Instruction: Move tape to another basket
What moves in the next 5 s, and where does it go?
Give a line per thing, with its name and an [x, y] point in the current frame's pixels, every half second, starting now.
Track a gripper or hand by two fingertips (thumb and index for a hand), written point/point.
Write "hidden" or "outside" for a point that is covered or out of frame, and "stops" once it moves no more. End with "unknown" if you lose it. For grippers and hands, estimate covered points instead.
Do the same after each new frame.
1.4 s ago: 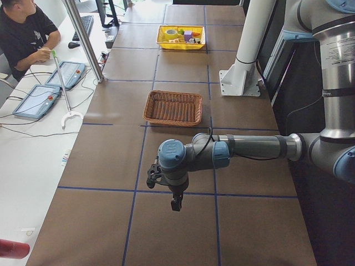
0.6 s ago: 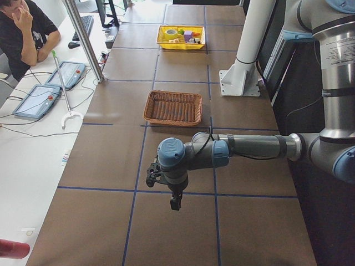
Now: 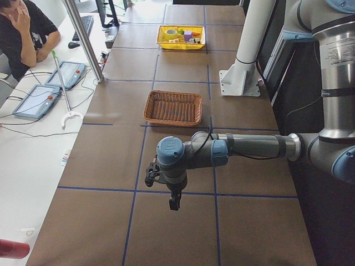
human hand (person's right) on the left: [11, 16]/[18, 8] [13, 17]/[18, 11] [15, 19]/[17, 13] [16, 19]/[18, 14] [16, 19]/[19, 14] [17, 19]/[19, 13] [16, 20]/[18, 13] [11, 20]/[11, 15] [7, 21]/[4, 17] [7, 21]/[2, 17] [11, 21]/[9, 16]
robot's left gripper: [177, 206]/[182, 185] [178, 207]/[182, 186] [178, 207]/[182, 186] [178, 207]/[182, 186] [178, 207]/[183, 187] [178, 207]/[183, 187] [178, 207]/[183, 186] [178, 207]/[183, 186] [178, 207]/[183, 186] [178, 207]/[182, 186] [169, 200]/[175, 180]
robot's right gripper: [183, 4]/outside [178, 7]/[175, 2] [174, 13]/[169, 9] [171, 20]/[166, 17] [171, 30]/[166, 26] [172, 34]/[168, 30] [174, 37]/[169, 33] [173, 38]/[169, 35] [171, 38]/[170, 37] [170, 37]/[169, 36] [168, 33]/[167, 32]

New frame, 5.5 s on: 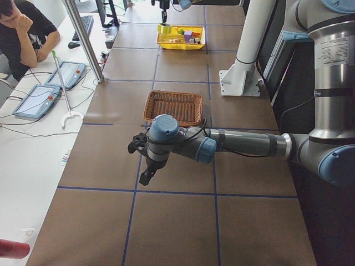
yellow tape roll: [164, 29] [168, 32] [171, 35] [174, 37] [185, 36] [191, 33] [196, 29] [200, 25] [203, 24] stops
human hand (person's right) on the left: [15, 21]/[16, 15] [21, 20]/[23, 17] [28, 19]/[30, 20] [34, 18]/[37, 22] [44, 43]/[47, 47] [47, 45]/[49, 49] [47, 41]/[49, 45] [47, 37]/[49, 41] stops
human hand (person's left) on the right: [37, 54]/[38, 61] [37, 53]/[39, 60] [38, 53]/[40, 60] [39, 53]/[40, 59] [40, 51]/[42, 57] [37, 39]/[38, 41] [33, 24]/[31, 22] [30, 13]/[26, 6] [31, 12]/[27, 5] stops
robot's left gripper: [147, 183]/[159, 167] [147, 158]/[156, 143] [152, 135]/[159, 120] [161, 108]/[166, 93] [172, 77]/[174, 61] [186, 50]/[186, 33] [197, 34]/[198, 17] [199, 28]/[199, 10] [201, 28]/[201, 11] [205, 26]/[205, 9] [207, 24]/[206, 8]
robot's right gripper: [166, 31]/[166, 31] [166, 35]/[166, 34] [167, 43]/[167, 43] [174, 45]/[174, 45] [186, 44]/[185, 45] [191, 43]/[190, 45] [196, 40]/[195, 42] [201, 36]/[200, 39] [204, 35]/[203, 38] stops

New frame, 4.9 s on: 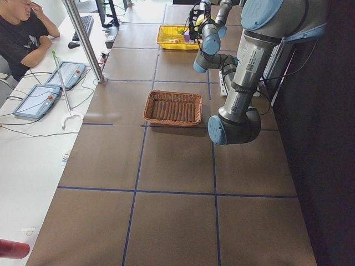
yellow tape roll: [206, 23] [206, 23] [206, 23] [206, 22] [206, 22] [205, 22] [197, 24] [189, 37] [182, 59] [175, 82] [173, 98]
robot's left gripper: [207, 24]/[206, 8] [206, 24]/[206, 8] [206, 23]/[206, 8] [206, 17]/[206, 12] [206, 16]/[206, 12] [205, 15]/[204, 11] [197, 15]/[197, 11] [186, 32]/[185, 28] [178, 58]/[177, 55] [172, 80]/[172, 77] [172, 96]/[172, 93]
robot's right gripper: [205, 35]/[205, 38] [206, 35]/[205, 38] [206, 35]/[205, 38] [205, 35]/[204, 38] [206, 29]/[203, 42] [206, 26]/[203, 40] [201, 27]/[198, 40] [184, 34]/[183, 41] [172, 37]/[174, 38] [169, 38]/[170, 35] [170, 34]/[169, 30]

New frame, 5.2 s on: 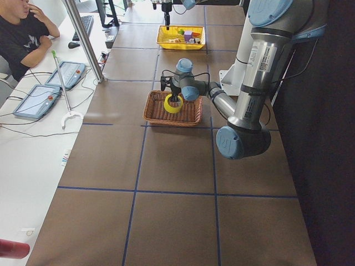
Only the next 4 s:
human hand (person's right) on the left: [47, 37]/[49, 41] [47, 37]/[49, 41] [47, 37]/[49, 41] [48, 37]/[51, 40] [49, 36]/[53, 38] [50, 36]/[54, 39] [51, 37]/[56, 39] [55, 35]/[59, 38] [59, 34]/[62, 36]
human hand (person's left) on the right: [30, 12]/[26, 6] [30, 12]/[26, 6] [30, 12]/[26, 6] [34, 18]/[30, 15] [38, 25]/[34, 28] [41, 30]/[41, 36] [45, 31]/[49, 36] [50, 29]/[53, 34] [55, 27]/[58, 32]
robot's left gripper: [172, 101]/[172, 99] [174, 107]/[174, 101] [171, 108]/[175, 97] [154, 124]/[162, 114] [141, 154]/[152, 140] [153, 184]/[159, 165] [168, 199]/[172, 178] [173, 202]/[177, 181] [173, 201]/[177, 180]
robot's right gripper: [170, 34]/[169, 30] [170, 33]/[169, 29] [170, 31]/[168, 27] [172, 22]/[169, 18] [178, 12]/[175, 9] [185, 7]/[184, 3] [187, 7]/[187, 3] stops

